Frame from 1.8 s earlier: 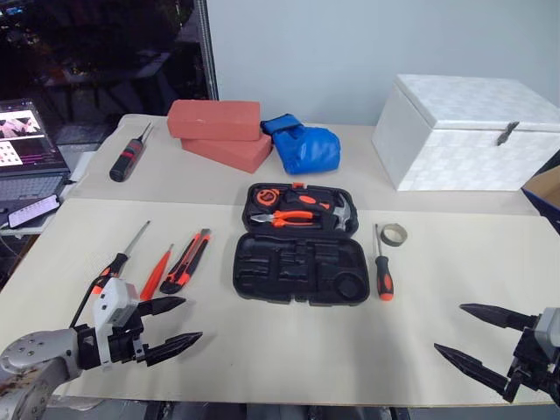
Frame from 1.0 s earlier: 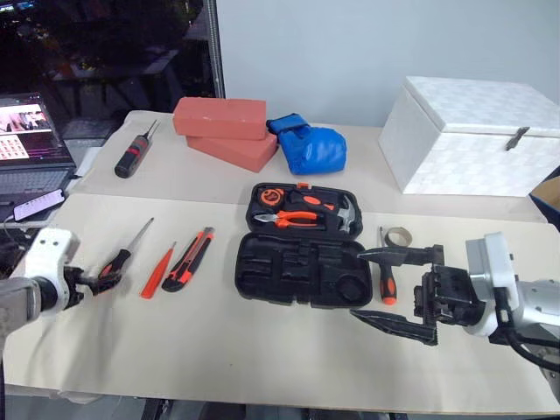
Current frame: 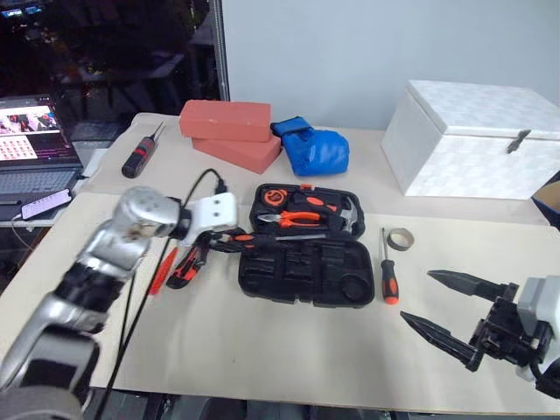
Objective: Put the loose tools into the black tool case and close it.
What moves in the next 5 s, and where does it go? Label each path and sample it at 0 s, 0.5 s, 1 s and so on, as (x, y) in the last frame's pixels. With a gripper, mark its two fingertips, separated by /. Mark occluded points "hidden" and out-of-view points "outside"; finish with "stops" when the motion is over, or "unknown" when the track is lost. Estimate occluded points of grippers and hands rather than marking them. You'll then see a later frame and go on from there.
black tool case: (306, 245) (304, 244) (299, 241) (299, 242) (299, 242) (293, 241) stops
black and orange screwdriver: (270, 238) (287, 241) (284, 241) (284, 241) (284, 241) (278, 240) stops
black and orange screwdriver: (388, 271) (387, 270) (387, 270) (389, 269) (392, 268) (365, 241) (329, 229) (314, 254) stops
left gripper: (248, 234)/(249, 248) (272, 236)/(270, 246) (267, 230)/(263, 235) (280, 241)/(278, 259) (294, 252)/(294, 282) (270, 259)/(272, 292) (237, 264)/(243, 299) (222, 266)/(231, 301) (215, 267)/(225, 300) (193, 261)/(210, 285) (169, 270)/(177, 280)
right gripper: (427, 273)/(400, 312) (428, 268)/(397, 311) (427, 271)/(395, 312) (411, 272)/(391, 296) (394, 272)/(387, 280) (368, 244)/(365, 250) (340, 231)/(338, 239) (328, 246)/(327, 256) (315, 237)/(314, 249) (309, 248)/(308, 255) (330, 248)/(323, 281)

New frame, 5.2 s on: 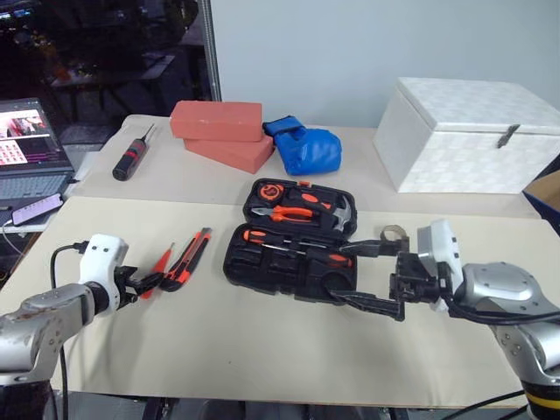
black tool case: (292, 241) (299, 242) (304, 243) (302, 242) (300, 243) (299, 244) stops
black and orange screwdriver: (278, 240) (284, 240) (290, 240) (287, 240) (285, 241) (284, 242) (283, 242) stops
black and orange screwdriver: (314, 255) (320, 256) (326, 258) (323, 257) (321, 257) (320, 257) (319, 257) stops
orange tester pen: (157, 274) (171, 246) (277, 245) (275, 253) (274, 253) (273, 255) (271, 255) (269, 255) stops
orange and black utility knife: (186, 261) (193, 257) (197, 256) (196, 257) (194, 258) hidden hidden hidden hidden hidden (188, 260)
roll of tape: (394, 236) (402, 239) (408, 241) (404, 240) (403, 240) (400, 240) (399, 237) (398, 234) (394, 234) (363, 265) (338, 288)
left gripper: (160, 274)/(164, 277) (172, 249)/(175, 254) (270, 242)/(270, 249) (267, 249)/(265, 257) (279, 224)/(278, 234) (278, 250)/(275, 255) (279, 246)/(282, 260) (280, 241)/(289, 265) (271, 245)/(283, 276) (255, 260)/(264, 294) (232, 263)/(242, 293)
right gripper: (339, 249)/(329, 292) (349, 247)/(339, 295) (399, 264)/(382, 314) (400, 270)/(378, 319) (400, 271)/(378, 321) (401, 262)/(376, 305) (397, 249)/(381, 279) (393, 237)/(386, 254) (386, 233)/(383, 240) (355, 261)/(353, 275) (327, 281)/(322, 303)

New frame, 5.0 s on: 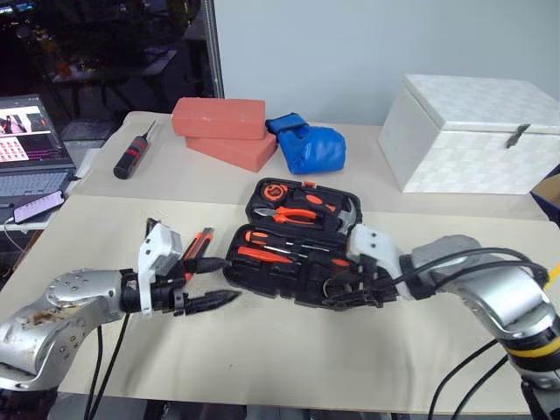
black tool case: (295, 244) (296, 244) (297, 244) (306, 246) (304, 245) (301, 245) (297, 246) (295, 243) (301, 245) (302, 244) (291, 237)
black and orange screwdriver: (279, 241) (281, 241) (283, 241) (292, 242) (291, 242) (286, 242) (283, 243) (280, 241) (285, 242) (285, 243) (272, 246)
black and orange screwdriver: (315, 258) (317, 258) (318, 258) (327, 261) (326, 261) (322, 260) (319, 260) (316, 257) (322, 260) (323, 261) (310, 260)
orange tester pen: (266, 255) (268, 255) (270, 254) (279, 255) (277, 255) (274, 255) (271, 255) (268, 254) (272, 255) (273, 257) (261, 263)
orange and black utility knife: (188, 260) (196, 257) (204, 255) (267, 250) (285, 276) (281, 278) (279, 278) (276, 277) (280, 279) (281, 282) (272, 286)
roll of tape: (338, 288) (339, 289) (339, 290) (348, 293) (346, 292) (343, 291) (340, 291) (336, 289) (343, 293) (346, 295) (337, 291)
left gripper: (232, 263)/(242, 293) (219, 256)/(228, 276) (207, 249)/(215, 258) (258, 244)/(262, 264) (277, 276)/(275, 286) (282, 238)/(278, 254) (273, 264)/(270, 270) (277, 243)/(271, 249) (278, 216)/(275, 223) (272, 200)/(272, 207) (243, 199)/(241, 206)
right gripper: (327, 281)/(322, 303) (347, 269)/(340, 295) (367, 258)/(359, 287) (389, 264)/(376, 300) (401, 271)/(380, 323) (404, 275)/(382, 327) (390, 262)/(367, 307) (378, 223)/(350, 250) (362, 214)/(352, 228) (353, 207)/(353, 214) (353, 199)/(353, 205)

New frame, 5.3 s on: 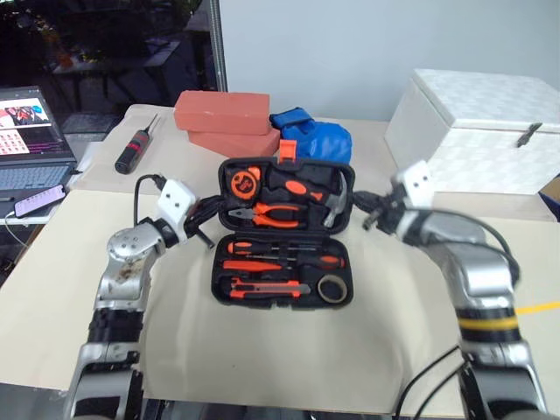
black tool case: (284, 233) (276, 270) (276, 288) (270, 280) (258, 266) (249, 266) (240, 265) (230, 261) (226, 259) stops
left gripper: (225, 199)/(223, 205) (172, 233)/(175, 245) (192, 260)/(194, 268) (235, 271)/(236, 276) (250, 276)/(251, 281) (240, 271)/(240, 276) (227, 271)/(227, 275) (226, 267)/(229, 277) (226, 264)/(229, 291) (226, 264)/(228, 301) (226, 264)/(229, 300)
right gripper: (353, 194)/(353, 200) (370, 276)/(368, 285) (347, 341)/(346, 348) (310, 330)/(309, 334) (295, 287)/(294, 291) (298, 287)/(288, 304) (297, 270)/(288, 286) (296, 253)/(289, 263) (283, 265)/(268, 283) (272, 280)/(264, 292) (265, 281)/(264, 285)

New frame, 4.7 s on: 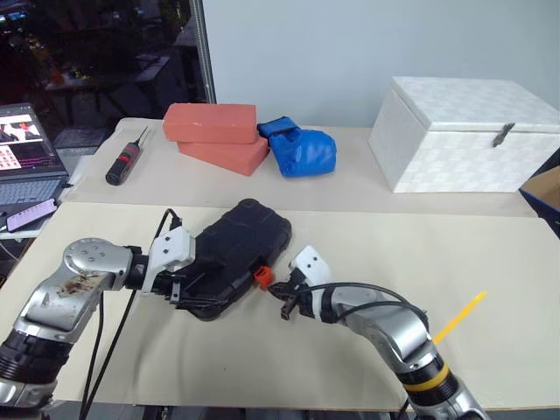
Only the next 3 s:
left gripper: (226, 265)/(228, 302) (227, 262)/(229, 299) (226, 262)/(228, 298) (224, 262)/(225, 297) (213, 267)/(220, 299) (196, 276)/(211, 303) (164, 291)/(186, 318)
right gripper: (270, 285)/(268, 290) (262, 278)/(261, 283) (259, 275)/(258, 279) (255, 271)/(254, 275) (279, 269)/(274, 281) (323, 269)/(312, 297) (371, 273)/(354, 312)

